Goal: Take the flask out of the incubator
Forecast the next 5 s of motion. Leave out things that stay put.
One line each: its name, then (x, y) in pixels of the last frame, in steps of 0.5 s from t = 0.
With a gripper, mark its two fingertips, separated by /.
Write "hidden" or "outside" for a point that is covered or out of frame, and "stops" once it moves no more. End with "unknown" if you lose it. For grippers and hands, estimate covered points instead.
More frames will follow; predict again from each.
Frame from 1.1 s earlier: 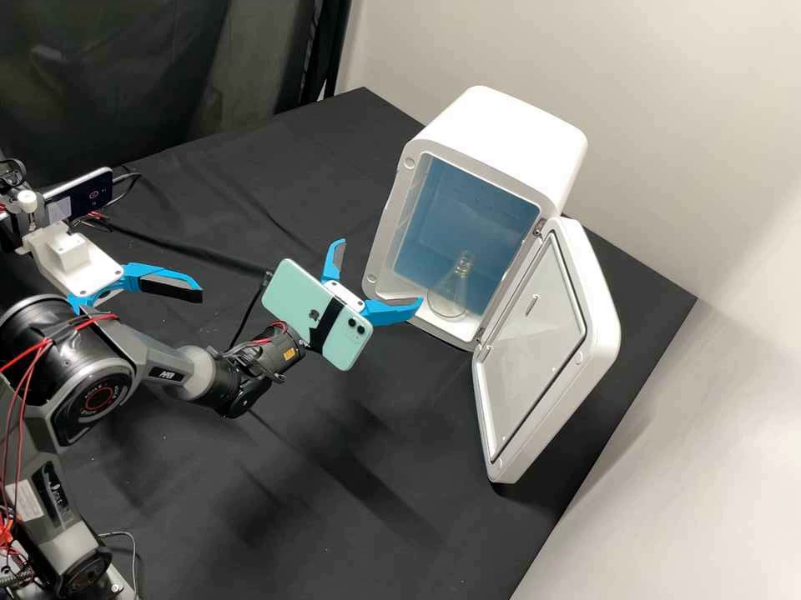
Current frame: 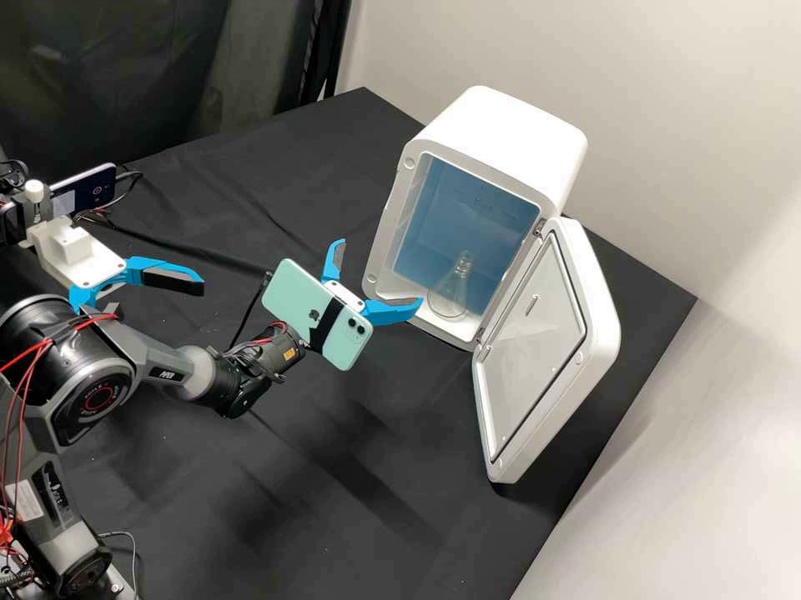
left gripper: (203, 290)/(113, 352) (199, 301)/(106, 359) (196, 304)/(103, 361) (197, 303)/(103, 361) (200, 301)/(106, 360) (204, 298)/(108, 359) (208, 297)/(113, 358) (216, 304)/(128, 360) (225, 310)/(143, 361) (238, 307)/(166, 358) (261, 289)/(202, 345)
right gripper: (343, 241)/(421, 300) (343, 241)/(421, 300) (343, 241)/(421, 300) (345, 244)/(421, 303) (353, 258)/(426, 317) (361, 272)/(431, 331) (369, 284)/(436, 343) (373, 287)/(441, 346) (378, 291)/(446, 348) stops

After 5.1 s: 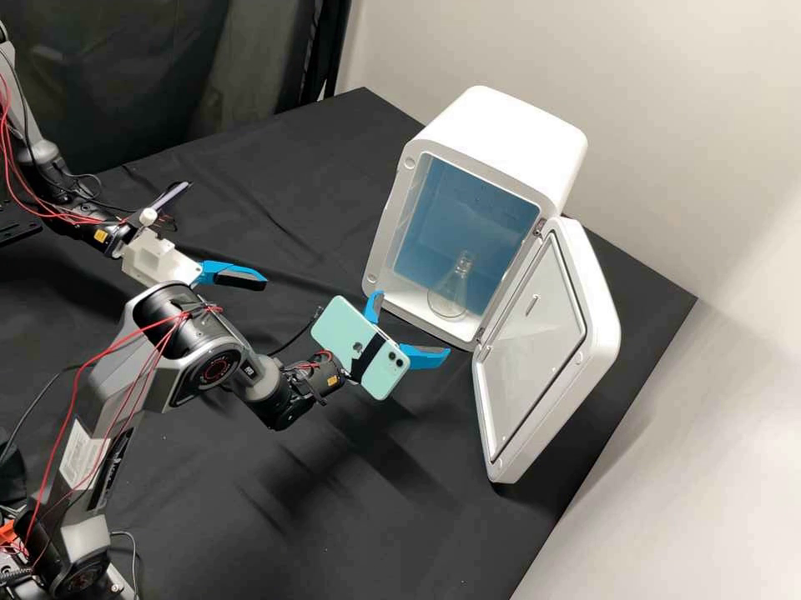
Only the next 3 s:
left gripper: (265, 285)/(209, 342) (270, 281)/(219, 339) (276, 276)/(231, 334) (280, 263)/(242, 322) (284, 246)/(254, 306) (289, 223)/(262, 283) (289, 220)/(259, 280)

